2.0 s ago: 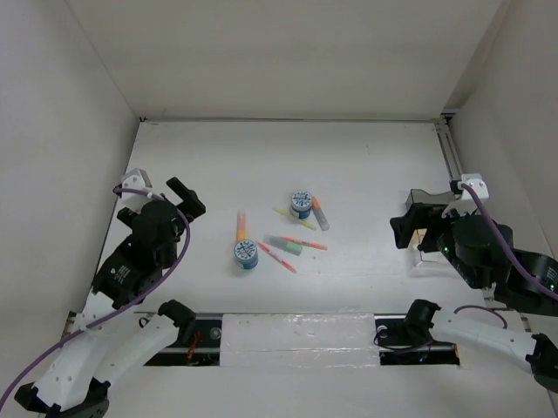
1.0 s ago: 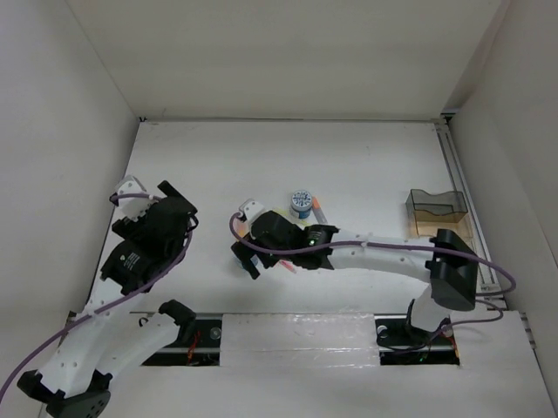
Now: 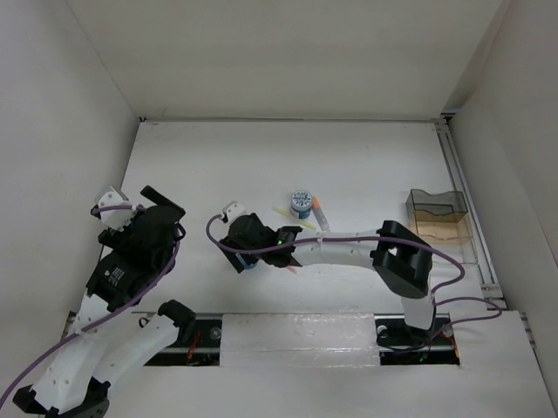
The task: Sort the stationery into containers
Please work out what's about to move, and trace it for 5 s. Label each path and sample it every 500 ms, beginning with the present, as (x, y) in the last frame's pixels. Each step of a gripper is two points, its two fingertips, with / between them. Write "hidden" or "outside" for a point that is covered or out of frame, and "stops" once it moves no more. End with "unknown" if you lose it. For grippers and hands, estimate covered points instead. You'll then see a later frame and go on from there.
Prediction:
blue jar with patterned lid: (246, 254) (246, 254) (251, 241) (379, 192) (444, 189) (447, 192) (445, 194) (445, 194) (450, 197) (451, 199) (453, 202)
robot's left gripper: (137, 227)/(165, 199) (137, 227)/(165, 199) (137, 227)/(165, 199) (141, 223)/(170, 196) (148, 217)/(179, 193) (158, 213)/(191, 192) stops
robot's right gripper: (233, 259)/(253, 242) (235, 254)/(251, 241) (241, 239)/(259, 225) (373, 166)/(396, 168) (447, 175)/(468, 187) (444, 178)/(463, 190) (443, 180)/(461, 192) (445, 180)/(463, 192) (449, 182)/(467, 195) (451, 184)/(469, 197) (453, 188)/(471, 201)

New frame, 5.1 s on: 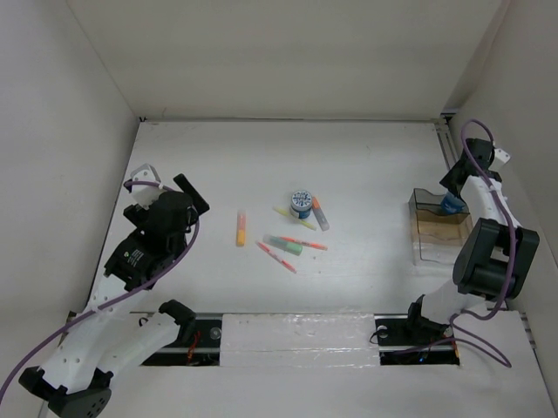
blue jar with patterned lid: (301, 205) (301, 205) (301, 205) (301, 205) (301, 205) (301, 205) (301, 205) (301, 205) (301, 205) (372, 184) (423, 177)
thin yellow pen: (295, 219) (295, 219) (295, 219) (295, 219) (295, 219) (295, 219) (295, 219) (295, 219) (295, 219) (290, 225) (287, 230)
robot's left gripper: (161, 212)/(193, 193) (161, 212)/(193, 193) (161, 212)/(193, 193) (151, 217)/(181, 194) (150, 214)/(180, 192) stops
robot's right gripper: (453, 188)/(471, 201) (447, 190)/(470, 208) (426, 165)/(453, 180) (323, 164)/(352, 162) (292, 183)/(318, 176) (286, 202)/(312, 194) (291, 201)/(312, 196) (292, 203)/(312, 197) (292, 204)/(311, 199) (340, 159)/(361, 159) (433, 184)/(452, 196)

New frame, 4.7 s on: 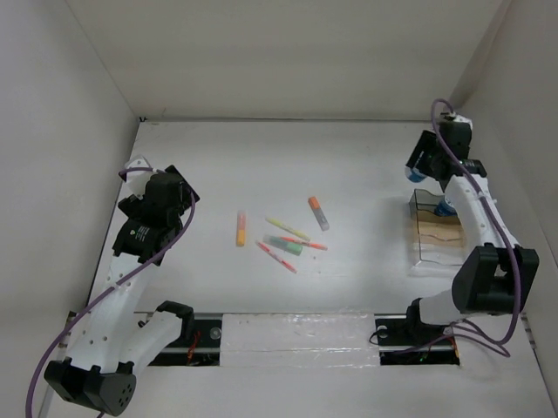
blue jar with patterned lid: (418, 170) (429, 185) (434, 194) (432, 196) (432, 196) (430, 196) (428, 199) (428, 202) stops
robot's right gripper: (411, 160)/(432, 169) (430, 181)/(449, 193) (428, 181)/(447, 192) (426, 184)/(445, 196) (426, 185)/(445, 196) (423, 183)/(442, 194) (423, 186)/(442, 197) (422, 195)/(441, 205) (413, 177)/(441, 191) (324, 193)/(350, 190) (302, 211)/(325, 205)

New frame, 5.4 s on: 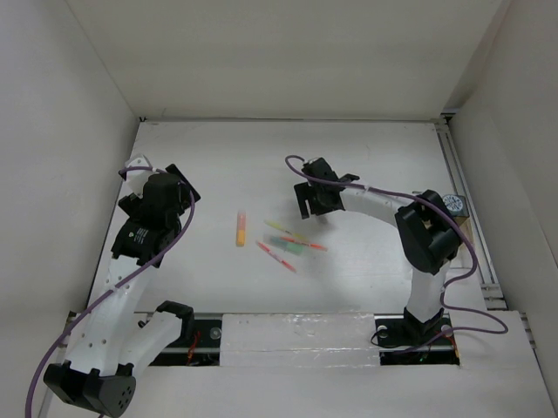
grey highlighter with orange cap: (319, 213) (317, 212) (338, 189) (430, 204) (450, 219) (446, 225) (441, 230) (437, 233) hidden hidden hidden
robot's left gripper: (153, 209)/(184, 188) (153, 209)/(184, 188) (152, 208)/(183, 187) (154, 208)/(185, 187) (154, 208)/(185, 188) (156, 208)/(187, 188) (157, 208)/(188, 188) (156, 207)/(187, 187) (145, 215)/(174, 191) (140, 218)/(168, 192) (144, 216)/(174, 192)
robot's right gripper: (305, 214)/(326, 208) (318, 215)/(319, 214) (336, 192)/(342, 192) (429, 202)/(433, 206) (450, 221)/(453, 227) (445, 221)/(448, 226) (442, 219)/(447, 231) (429, 199)/(442, 219) (289, 186)/(314, 178) (275, 216)/(285, 208) (274, 244)/(284, 233)

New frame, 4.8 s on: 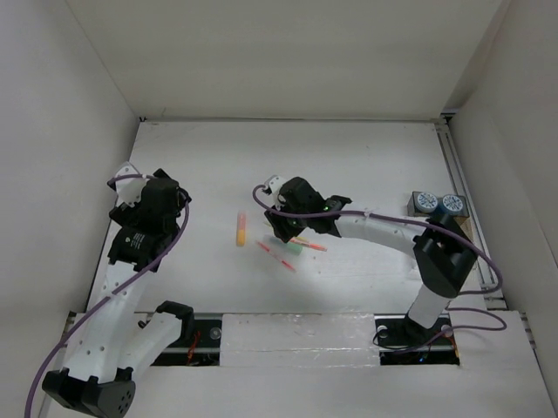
green highlighter: (283, 245) (283, 245) (283, 244) (283, 242) (363, 195) (441, 216) (449, 224) (445, 227) (439, 240) stops
thin yellow pen: (287, 231) (287, 231) hidden hidden (300, 202) (301, 198) (302, 198) (302, 199) (302, 197) (302, 196) hidden
robot's left gripper: (143, 217)/(172, 192) (146, 215)/(175, 191) (147, 213)/(177, 190) (148, 212)/(178, 189) (148, 212)/(178, 189) (149, 212)/(179, 189) (149, 211)/(179, 189) (150, 211)/(181, 189) (152, 211)/(182, 189) (151, 211)/(181, 189) (127, 228)/(151, 197)
robot's right gripper: (275, 235)/(286, 225) (275, 249)/(285, 239) (276, 248)/(283, 241) (278, 244)/(283, 240) (349, 185)/(356, 185) (454, 208)/(457, 216) (450, 223)/(450, 230) (448, 223)/(448, 230) (449, 213)/(449, 240) (403, 176)/(417, 196) (251, 171)/(276, 169)

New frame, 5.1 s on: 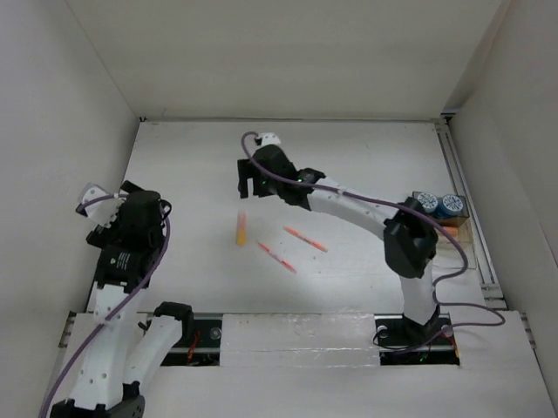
orange highlighter with yellow cap: (241, 228) (241, 228) (240, 228) (239, 228) (259, 207) (396, 196) (441, 223) (446, 223) (442, 228) (438, 233) (437, 234)
robot's left gripper: (121, 231)/(144, 198) (135, 217)/(162, 190) (141, 214)/(169, 190) (139, 214)/(168, 189) (164, 205)/(195, 187) (167, 204)/(198, 188) stops
robot's right gripper: (242, 184)/(267, 180) (229, 214)/(254, 207) (237, 226)/(255, 221) (236, 225)/(242, 224) (247, 191)/(253, 191) (403, 194)/(407, 200) (450, 220)/(452, 226) (452, 217)/(454, 224) (451, 221)/(452, 228) (446, 217)/(449, 239) (429, 187)/(443, 208)

